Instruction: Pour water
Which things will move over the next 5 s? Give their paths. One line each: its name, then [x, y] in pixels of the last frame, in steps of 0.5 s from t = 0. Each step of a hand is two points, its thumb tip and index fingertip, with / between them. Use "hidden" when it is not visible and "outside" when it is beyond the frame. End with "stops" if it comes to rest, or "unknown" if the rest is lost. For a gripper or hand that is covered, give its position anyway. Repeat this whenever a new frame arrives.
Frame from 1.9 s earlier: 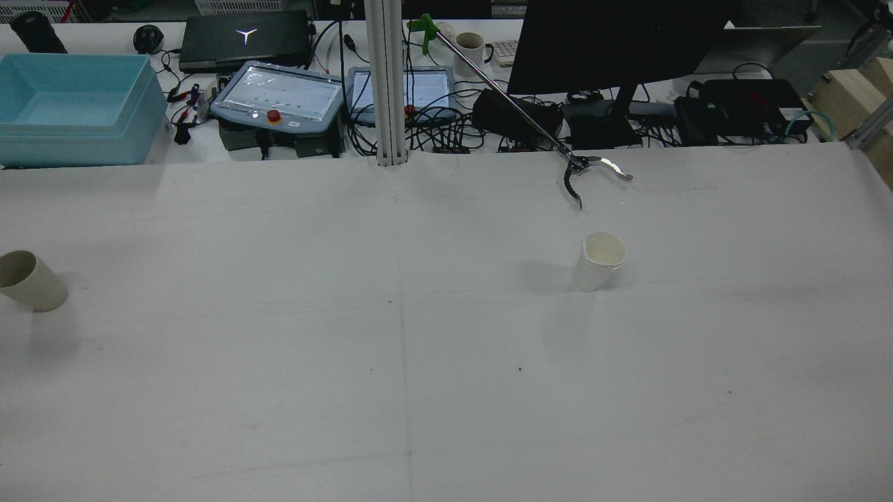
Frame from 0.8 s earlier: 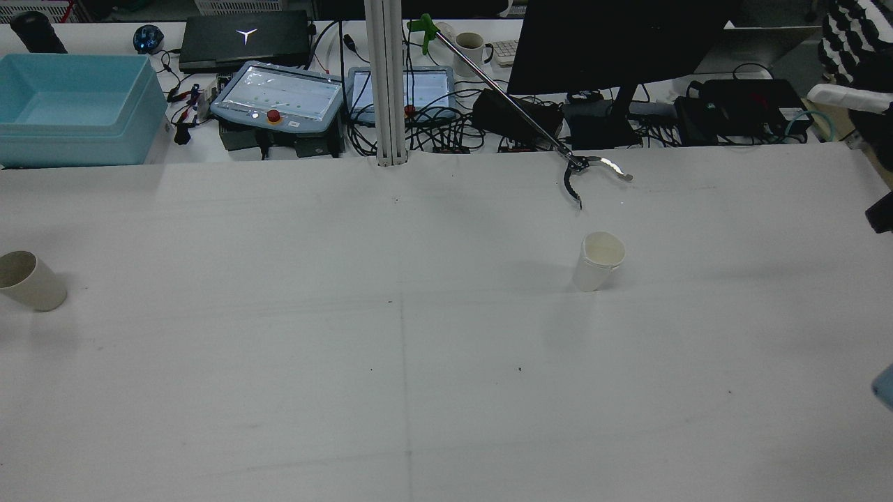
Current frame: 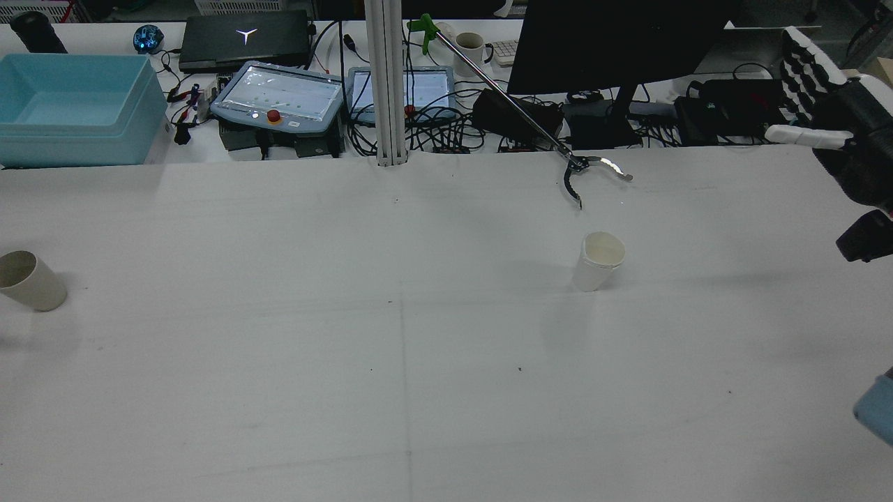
beige cup: [32, 280] [32, 280] [32, 280] [32, 280] [32, 280] [32, 280] [32, 280] [31, 280] [19, 278] [3, 275] [1, 272]
left robot hand: outside outside outside [9, 320]/[18, 212] [27, 323]/[37, 215] [38, 324]/[51, 219] [43, 322]/[57, 219] [53, 304]/[66, 243] [41, 296]/[49, 264] [13, 290]/[18, 260] [0, 276]/[6, 245]
right robot hand: [765, 134]/[787, 28] [766, 145]/[788, 45] [764, 149]/[787, 51] [763, 152]/[785, 55] [761, 154]/[782, 59] [759, 157]/[780, 63] [758, 160]/[781, 68] [758, 162]/[781, 71] [756, 164]/[779, 74] [754, 162]/[776, 74] [714, 162]/[736, 79]

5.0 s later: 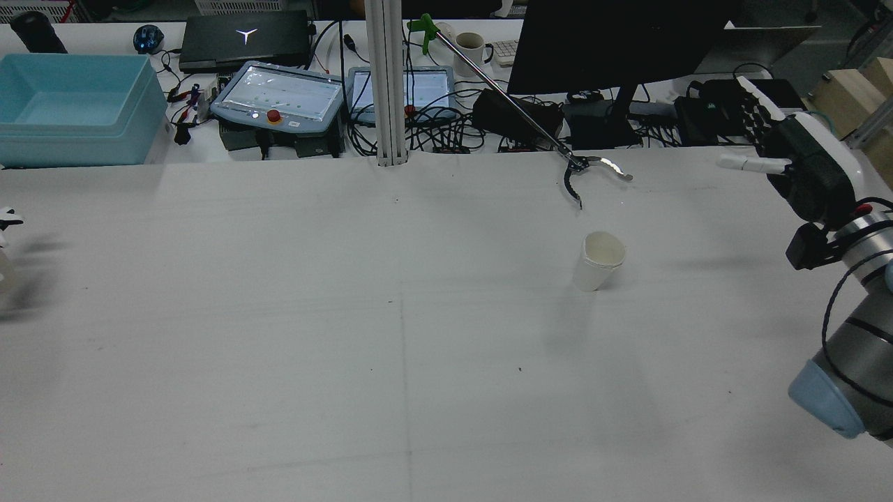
left robot hand: [0, 276]/[6, 245] [0, 276]/[6, 232] [0, 277]/[4, 224] [0, 280]/[1, 227] outside outside outside outside outside outside outside
right robot hand: [716, 160]/[738, 77] [664, 205]/[678, 126] [630, 238]/[640, 161] [625, 251]/[636, 177] [617, 261]/[631, 194] [625, 261]/[652, 193] [632, 260]/[673, 192] [624, 262]/[667, 195] [614, 264]/[655, 197] [600, 269]/[641, 201] [591, 269]/[626, 202]

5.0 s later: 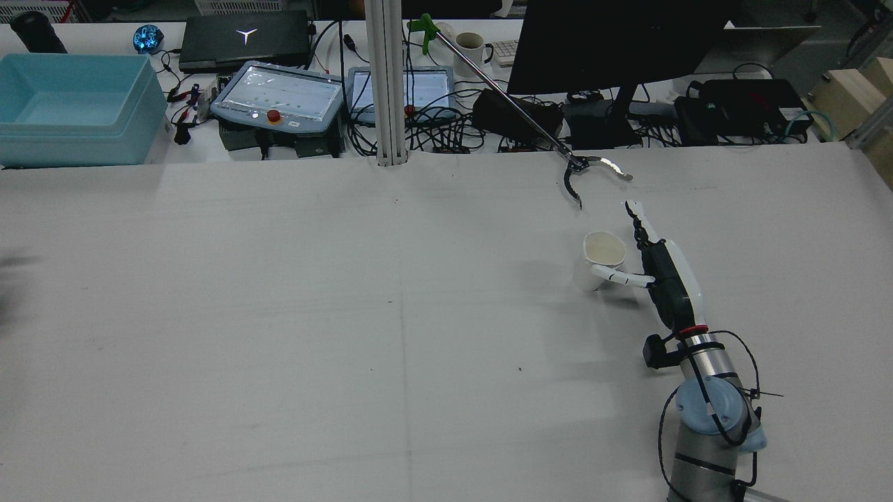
beige cup: hidden hidden hidden hidden hidden hidden [0, 276] [76, 246] [188, 259] [273, 282] [322, 294]
white paper cup: [599, 261] [599, 261] [599, 261] [599, 261] [602, 266] [600, 264] [594, 253] [599, 222] [596, 186] [560, 174] [487, 191]
left robot hand: outside outside outside outside outside outside [0, 272]/[3, 227] [90, 261]/[103, 230] [205, 276]/[219, 246] [290, 303]/[304, 272] [337, 318]/[352, 285]
right robot hand: [592, 269]/[627, 202] [588, 270]/[622, 205] [584, 272]/[617, 207] [579, 273]/[604, 213] [577, 276]/[593, 236] [574, 269]/[592, 235] [569, 255]/[585, 223] [571, 229]/[585, 190] [564, 199]/[579, 153] [528, 196]/[544, 138] [458, 225]/[473, 150]

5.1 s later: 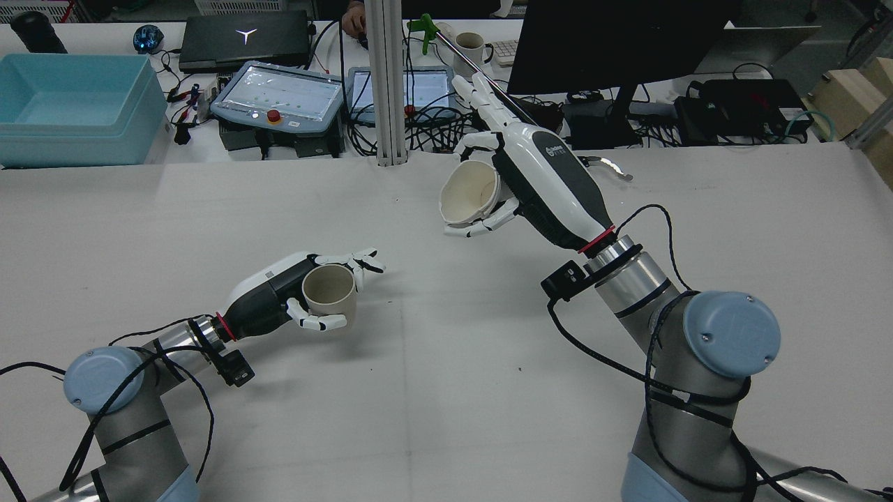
beige cup: [331, 296] [371, 299] [393, 306] [331, 279] [156, 258] [27, 262] hidden hidden hidden hidden hidden
white paper cup: [473, 194] [452, 227] [468, 221] [546, 191] [651, 171] [702, 192] [709, 219] stops
left robot hand: [346, 321]/[361, 287] [386, 324]/[402, 288] [408, 332]/[424, 295] [347, 301]/[361, 268] [176, 276]/[189, 245] [29, 285]/[38, 247] [0, 291]/[3, 248] outside outside outside outside
right robot hand: [445, 230]/[459, 152] [429, 263]/[431, 186] [445, 258]/[451, 181] [514, 218]/[533, 153] [612, 184]/[641, 136] [668, 195]/[697, 157] [680, 217]/[708, 187] [678, 222]/[706, 192] stops

